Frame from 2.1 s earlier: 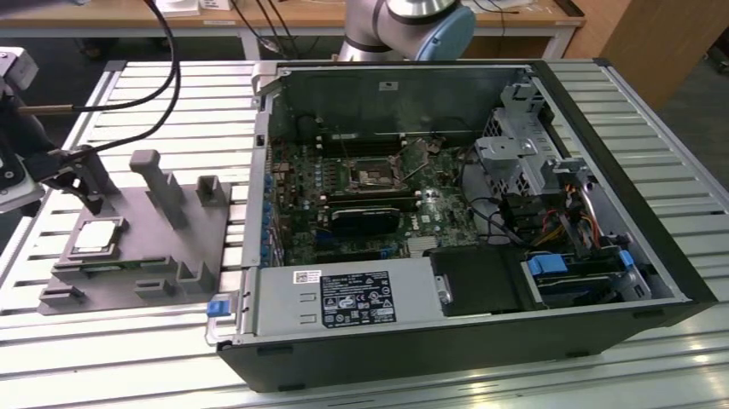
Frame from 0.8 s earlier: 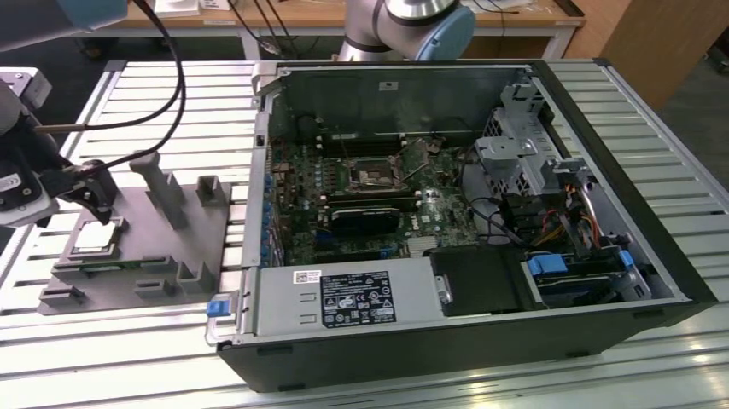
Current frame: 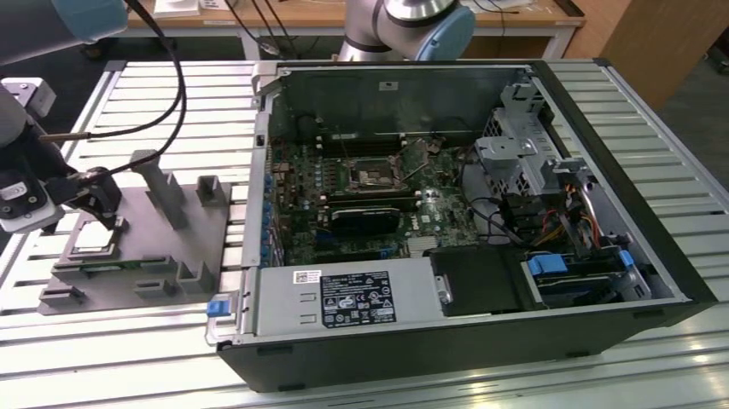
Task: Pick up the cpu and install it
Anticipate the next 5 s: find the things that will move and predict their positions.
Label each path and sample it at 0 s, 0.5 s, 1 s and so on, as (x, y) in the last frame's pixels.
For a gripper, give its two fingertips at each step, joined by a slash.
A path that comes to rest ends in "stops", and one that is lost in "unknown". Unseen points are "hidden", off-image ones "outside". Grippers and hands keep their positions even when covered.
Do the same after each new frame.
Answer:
gripper: (117, 229)/(65, 232) (119, 232)/(67, 236) (121, 236)/(70, 240) (123, 239)/(73, 243) (125, 238)/(77, 241) (122, 239)/(84, 242) stops

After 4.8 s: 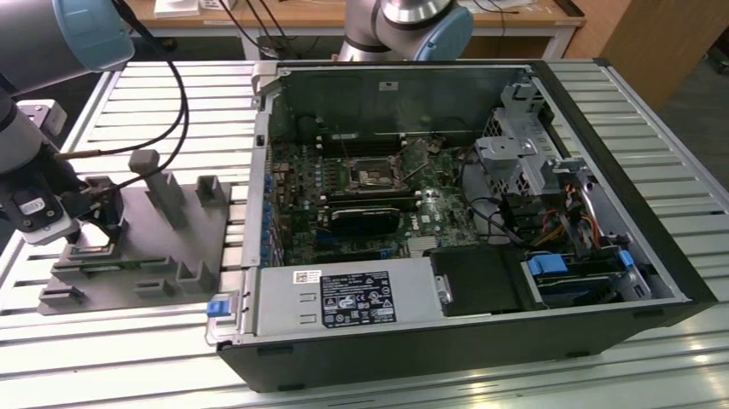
silver square CPU: (95, 236) (95, 236) (93, 235) (88, 230) (84, 226) (80, 222) (77, 219) (74, 216) (72, 214) stops
gripper: (122, 239)/(85, 242) (120, 240)/(87, 242) (119, 238)/(86, 241) (115, 234)/(81, 236) (112, 229)/(77, 232) (108, 225)/(73, 228) (105, 222)/(70, 225) (104, 220)/(68, 223) (102, 219)/(66, 221) stops

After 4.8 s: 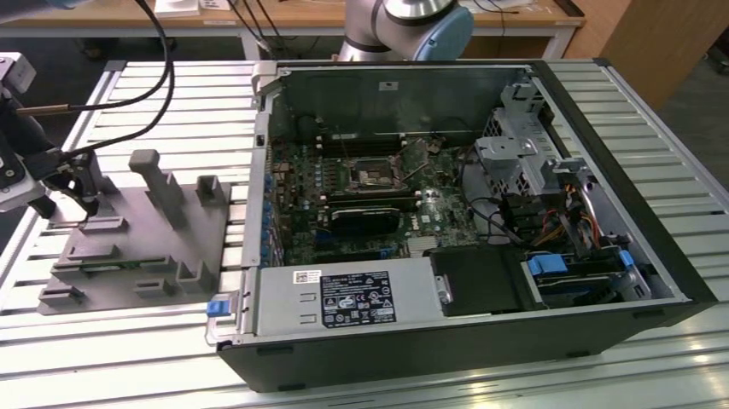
silver square CPU: (68, 210) (67, 209) (65, 207) (63, 205) (61, 203) (58, 200) (56, 198) (53, 195) (49, 191) (46, 186) (42, 182)
gripper: (100, 216)/(64, 219) (98, 214)/(62, 217) (97, 213)/(61, 215) (95, 211)/(59, 214) (94, 209)/(57, 212) (92, 207)/(55, 210) (90, 205)/(52, 207) (87, 201)/(49, 204) (84, 197)/(45, 200) (80, 193)/(41, 196) (77, 189)/(37, 191)

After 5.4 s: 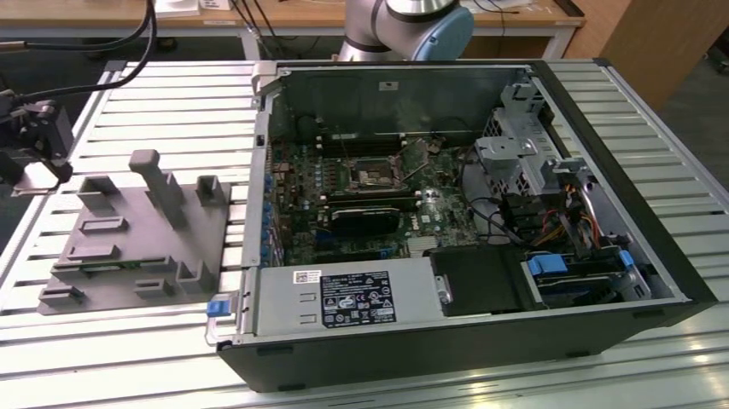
silver square CPU: (39, 178) (34, 174) (29, 168) (24, 162) (19, 157) (14, 150) (8, 144) (4, 136) (1, 130) (3, 127) (6, 124)
gripper: (73, 185)/(33, 187) (70, 180)/(29, 183) (66, 176)/(25, 178) (63, 171)/(21, 174) (59, 166)/(16, 169) (54, 160)/(10, 163) (49, 153)/(4, 156) (43, 146)/outside (37, 139)/outside (35, 135)/outside (46, 134)/outside

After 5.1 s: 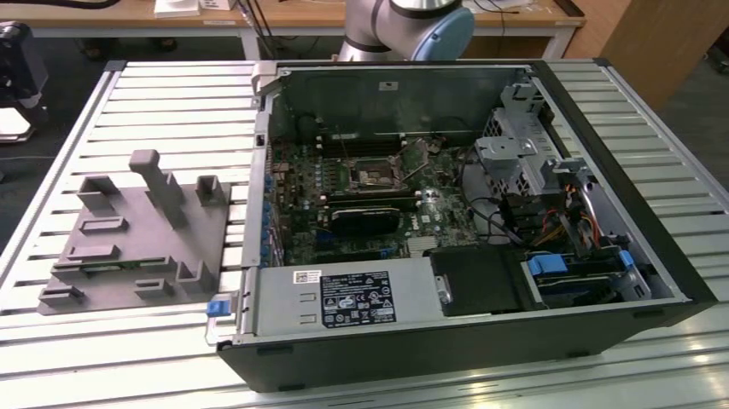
silver square CPU: (7, 124) (14, 124) (22, 124) (29, 123) (36, 123) (43, 123) (51, 122) (58, 122) (66, 122) (73, 122) (80, 121)
gripper: (48, 134)/(1, 137) (57, 134)/(10, 136) (65, 133)/(19, 136) (71, 133)/(25, 136) (77, 133)/(31, 135) (83, 133)/(38, 135) (89, 132)/(44, 135) (96, 132)/(51, 134) (102, 132)/(57, 134) (109, 132)/(64, 134) (116, 131)/(71, 134)

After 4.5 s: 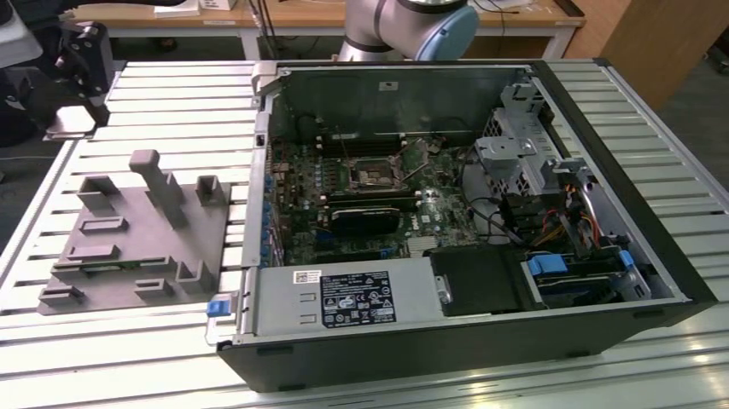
silver square CPU: (73, 122) (80, 121) (87, 120) (95, 120) (101, 120) (107, 119) (114, 119) (121, 118) (127, 118) (133, 118) (140, 118)
gripper: (109, 132)/(64, 134) (116, 131)/(71, 134) (122, 131)/(78, 133) (129, 131)/(84, 133) (135, 131)/(91, 133) (141, 130)/(97, 133) (147, 130)/(103, 132) (153, 130)/(110, 132) (159, 130)/(116, 132) (165, 129)/(122, 132) (172, 129)/(129, 131)

